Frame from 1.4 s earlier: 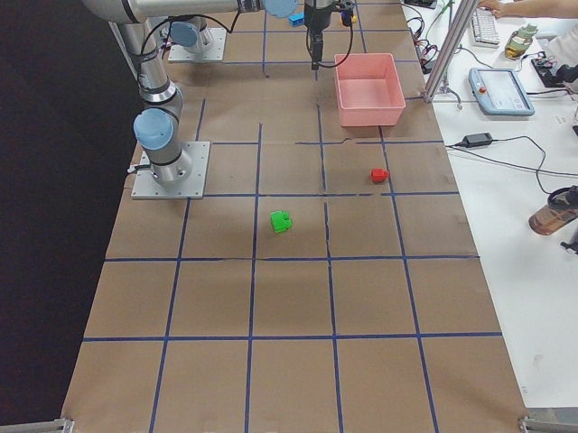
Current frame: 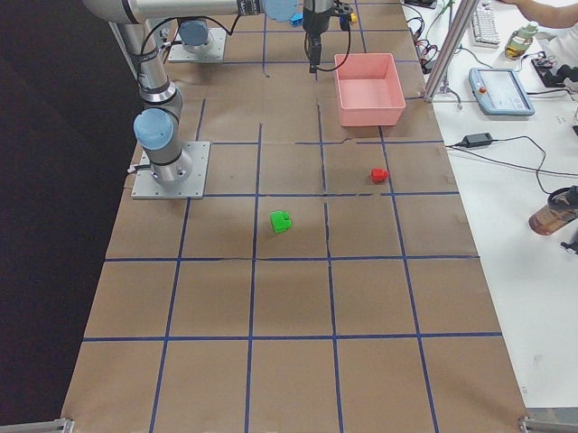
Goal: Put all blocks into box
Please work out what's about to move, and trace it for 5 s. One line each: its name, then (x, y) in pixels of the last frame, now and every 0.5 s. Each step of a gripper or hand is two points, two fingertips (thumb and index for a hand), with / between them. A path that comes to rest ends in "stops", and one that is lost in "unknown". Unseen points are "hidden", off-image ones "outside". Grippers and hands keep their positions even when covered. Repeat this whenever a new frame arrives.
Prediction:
green block: (281, 221) (281, 221) (281, 221) (281, 221) (281, 221) (281, 221) (281, 221) (281, 221) (281, 222) (287, 219) (304, 211)
blue block: (297, 20) hidden hidden hidden (297, 20) (298, 19) (300, 17) (311, 16) (333, 14) (350, 21) (361, 38)
human hand: outside outside outside outside outside outside outside outside outside (546, 41)/(540, 41) (547, 48)/(548, 55)
robot's left gripper: outside outside outside/(308, 9) (301, 7)/(307, 16) (298, 14)/(304, 23) (296, 16)/(302, 24) (298, 20)/(300, 24) (308, 18)/(309, 20) (331, 17)/(331, 19) (354, 22)/(355, 23) (363, 40)/(365, 42)
robot's right gripper: (311, 56)/(313, 73) (314, 61)/(315, 79) (319, 85)/(324, 105) (317, 122)/(327, 144) (318, 163)/(329, 187) (307, 190)/(317, 213) (290, 202)/(298, 224) (279, 208)/(286, 230) (277, 213)/(284, 235) (278, 217)/(283, 232) (296, 210)/(301, 226)

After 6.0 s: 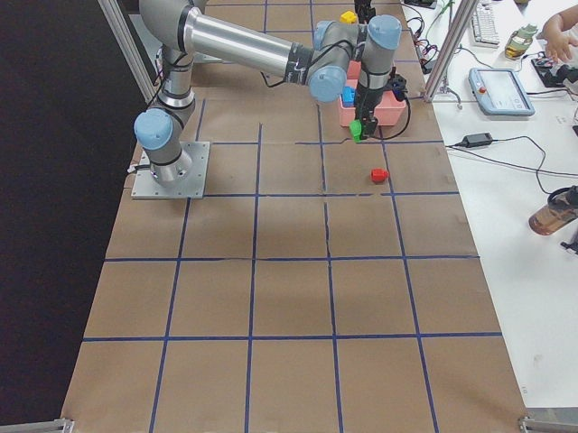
green block: (358, 131) (364, 106) (370, 82) (374, 82) hidden hidden hidden hidden hidden hidden hidden
red block: (379, 175) (379, 175) (379, 175) (379, 175) (379, 175) (379, 175) (379, 175) (379, 175) (380, 174) (382, 160) (385, 145)
yellow block: (348, 18) hidden hidden (348, 18) (349, 16) (350, 14) (353, 13) (364, 24) (358, 60) hidden hidden
robot's left gripper: (363, 26)/(371, 34) (353, 1)/(354, 11) (348, 2)/(343, 11) (355, 11)/(342, 18) (352, 18)/(340, 25) (349, 18)/(341, 24) (352, 15)/(347, 22) (360, 27)/(360, 35) (355, 51)/(356, 61) (349, 35)/(350, 46) (324, 7)/(325, 19)
robot's right gripper: (358, 123)/(363, 137) (372, 84)/(377, 96) (370, 76)/(374, 88) (374, 78)/(379, 93) (381, 76)/(387, 92) (387, 87)/(394, 104) (389, 128)/(397, 146) (388, 154)/(395, 173) (383, 164)/(390, 182) (382, 171)/(385, 180) (386, 166)/(389, 172)

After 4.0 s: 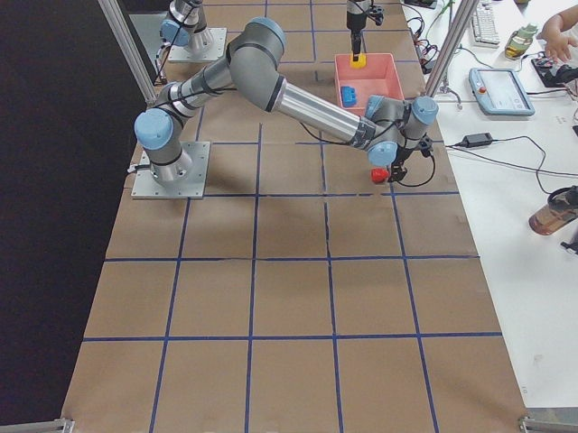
red block: (379, 175) (382, 161) (385, 146) (388, 132) (379, 123) (368, 114) (359, 106) stops
yellow block: (358, 60) hidden hidden hidden hidden hidden (347, 80) stops
human hand: (547, 51)/(553, 60) (547, 50)/(554, 59) (547, 49)/(555, 58) (547, 49)/(556, 56) (547, 48)/(555, 56) (546, 48)/(554, 56) (545, 47)/(552, 54) (543, 40)/(545, 42) (542, 33)/(539, 30) (538, 25)/(530, 17) (493, 13)/(480, 6)
robot's left gripper: (355, 51)/(356, 60) (350, 37)/(352, 49) (326, 9)/(327, 21) outside/(315, 1) outside stops
robot's right gripper: (384, 164)/(390, 182) (382, 171)/(385, 181) (386, 168)/(388, 174) (394, 136)/(396, 142) (387, 90)/(388, 95) (376, 87)/(378, 94) (379, 77)/(383, 93) (367, 69)/(371, 85) (334, 59)/(337, 76) (319, 56)/(320, 73) (317, 54)/(317, 72)

